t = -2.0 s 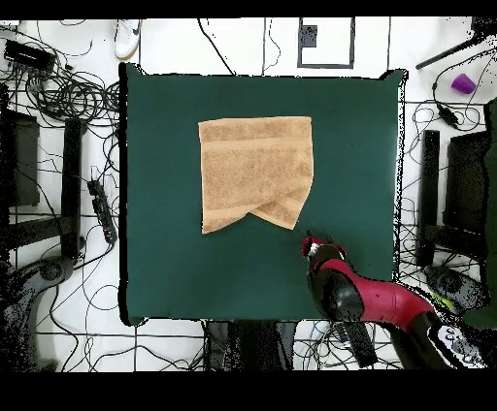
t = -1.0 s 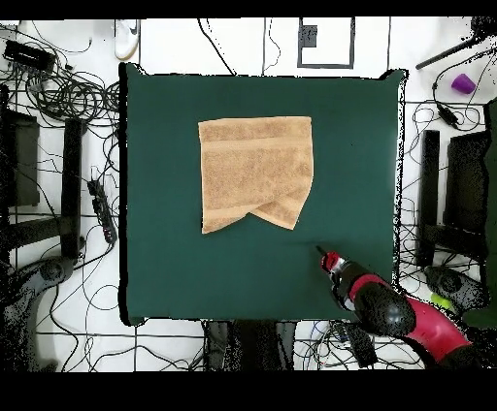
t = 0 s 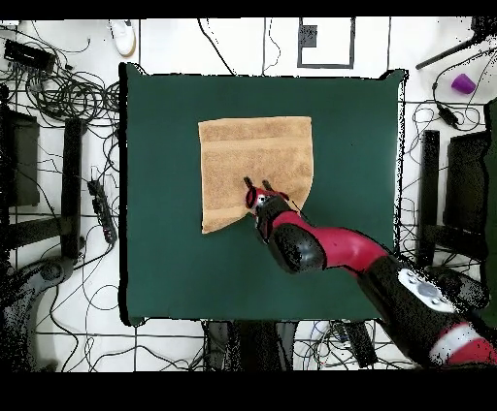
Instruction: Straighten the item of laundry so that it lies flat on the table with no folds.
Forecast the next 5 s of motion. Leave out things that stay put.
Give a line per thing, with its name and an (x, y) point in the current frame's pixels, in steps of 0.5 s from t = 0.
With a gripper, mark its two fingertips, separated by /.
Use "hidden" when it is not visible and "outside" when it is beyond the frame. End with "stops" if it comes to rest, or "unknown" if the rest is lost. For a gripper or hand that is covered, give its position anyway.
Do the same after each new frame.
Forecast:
tan towel: (256, 170) (257, 170) (257, 168) (255, 158) (250, 122) (253, 116) (265, 123) (277, 128) stops
gripper: (251, 175)/(264, 178) (243, 164)/(255, 166) (244, 163)/(255, 165) (240, 143)/(252, 145) (236, 94)/(249, 99) (240, 87)/(252, 92) (258, 101)/(270, 105) (272, 110)/(283, 115) (271, 113)/(282, 118) (270, 114)/(282, 120) (292, 110)/(304, 117)

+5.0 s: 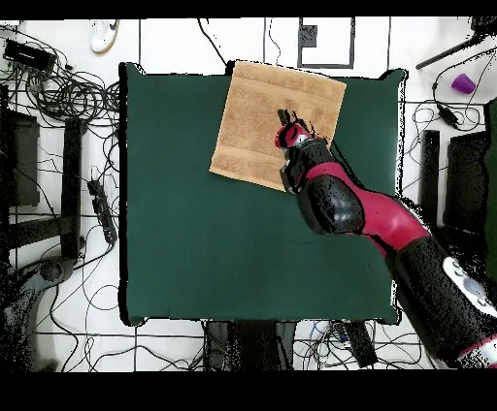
gripper: (292, 110)/(304, 117) (313, 155)/(325, 162) (283, 202)/(299, 204) (309, 238)/(319, 243) (340, 256)/(352, 258) (355, 252)/(359, 253) (361, 244)/(361, 244) (365, 244)/(365, 244) (370, 247)/(370, 247) (372, 248)/(372, 248) (387, 262)/(387, 262)

